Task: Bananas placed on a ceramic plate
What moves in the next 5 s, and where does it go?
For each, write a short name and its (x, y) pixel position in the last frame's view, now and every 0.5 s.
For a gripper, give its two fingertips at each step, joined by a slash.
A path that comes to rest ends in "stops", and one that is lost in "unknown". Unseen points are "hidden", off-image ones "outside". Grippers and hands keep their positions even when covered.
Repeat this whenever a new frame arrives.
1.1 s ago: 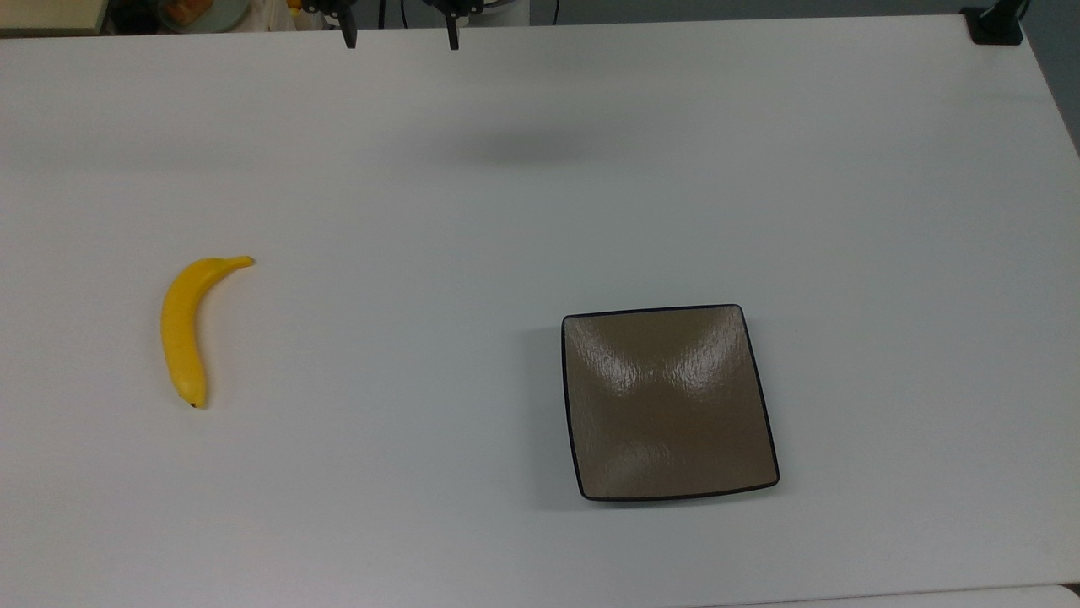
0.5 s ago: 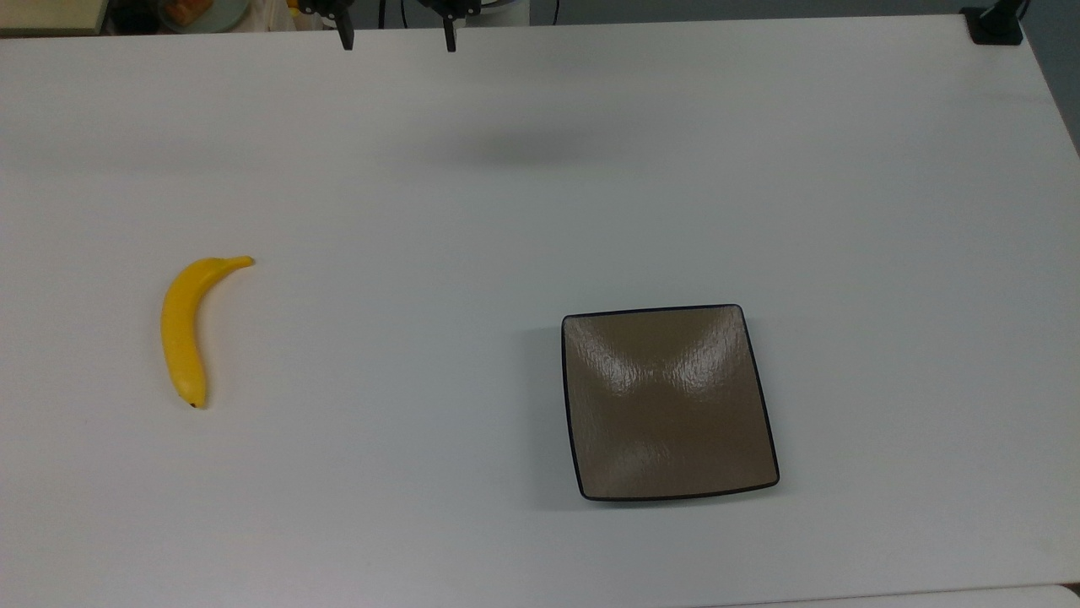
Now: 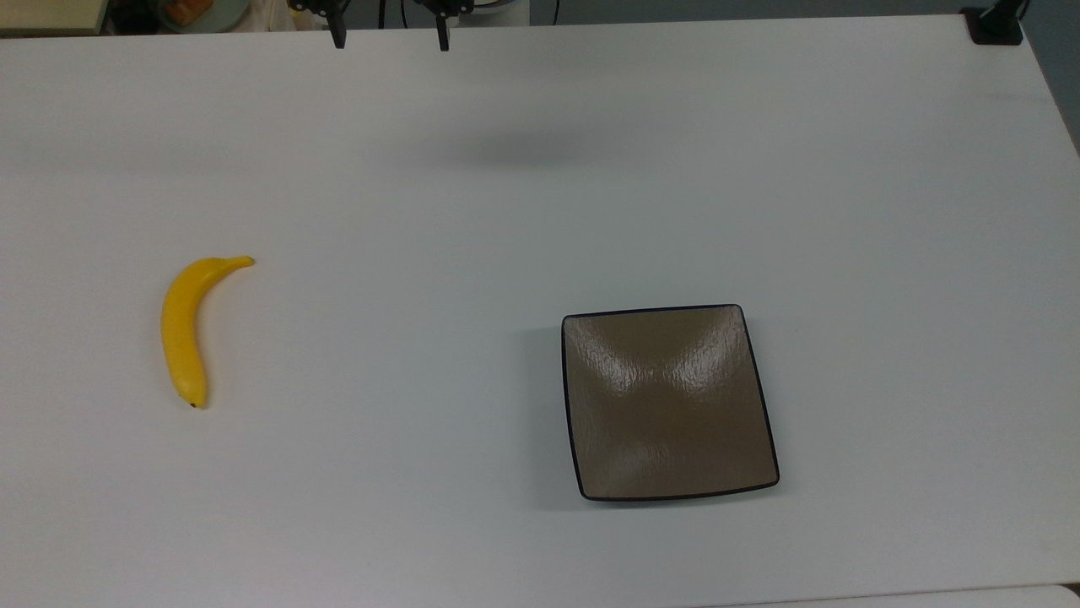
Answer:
yellow banana: (191, 319) (191, 319) (191, 319) (191, 319) (191, 319) (192, 320) (199, 323) (195, 319) (190, 275) (264, 211) (413, 221)
gripper: (345, 44)/(439, 46) (271, 75)/(367, 84) (171, 172)/(264, 183) (136, 233)/(223, 246) (138, 295)/(216, 309) (162, 315)/(235, 329) (181, 324)/(221, 330) (177, 324)/(206, 327) (155, 283)/(187, 286) (235, 209)/(271, 207) (388, 217)/(424, 214)

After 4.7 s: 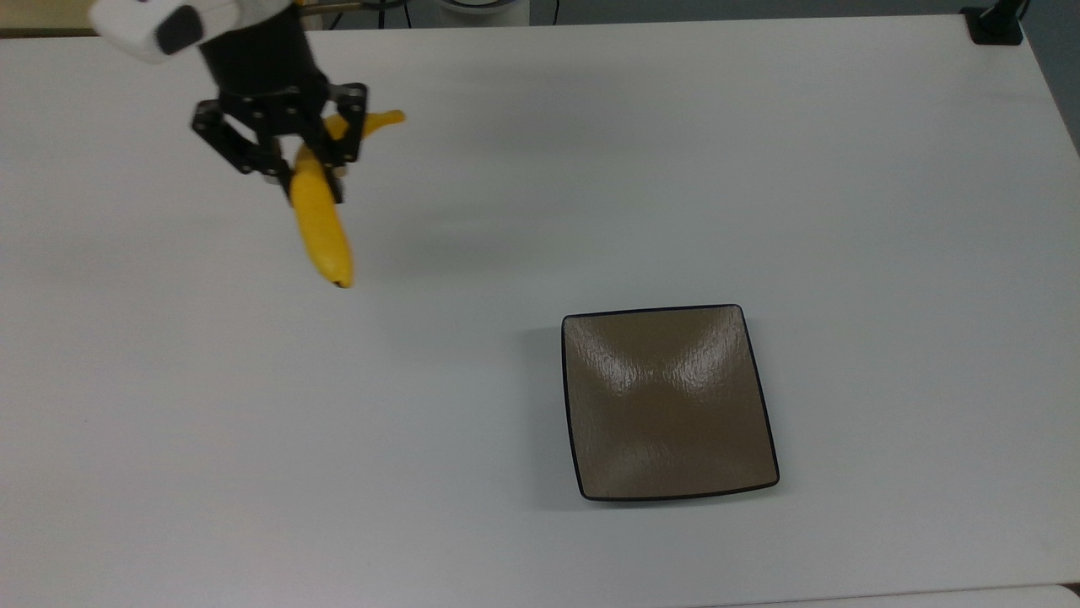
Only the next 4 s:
yellow banana: (326, 189) (470, 251) (572, 357) (660, 409) (665, 418) stops
gripper: (295, 202)/(332, 198) (439, 257)/(475, 255) (544, 367)/(579, 364) (634, 416)/(667, 414) (644, 426)/(676, 426) (640, 426)/(677, 426) (618, 416)/(702, 415) (603, 325)/(694, 321) (484, 53)/(580, 62)

